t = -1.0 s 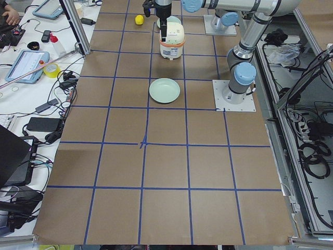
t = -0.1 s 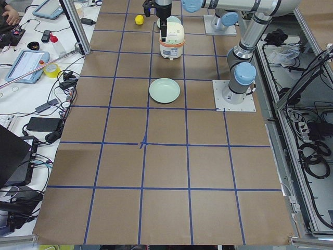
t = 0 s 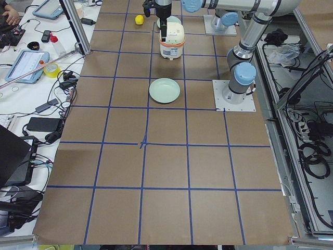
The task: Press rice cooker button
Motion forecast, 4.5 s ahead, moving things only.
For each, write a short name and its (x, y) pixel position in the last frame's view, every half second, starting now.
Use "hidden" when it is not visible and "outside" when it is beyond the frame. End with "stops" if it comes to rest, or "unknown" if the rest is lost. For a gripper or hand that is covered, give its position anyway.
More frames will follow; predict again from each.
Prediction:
white rice cooker lid: (172, 33) (172, 33) (172, 33) (172, 33) (172, 33) (172, 33) (173, 32) (174, 28) stops

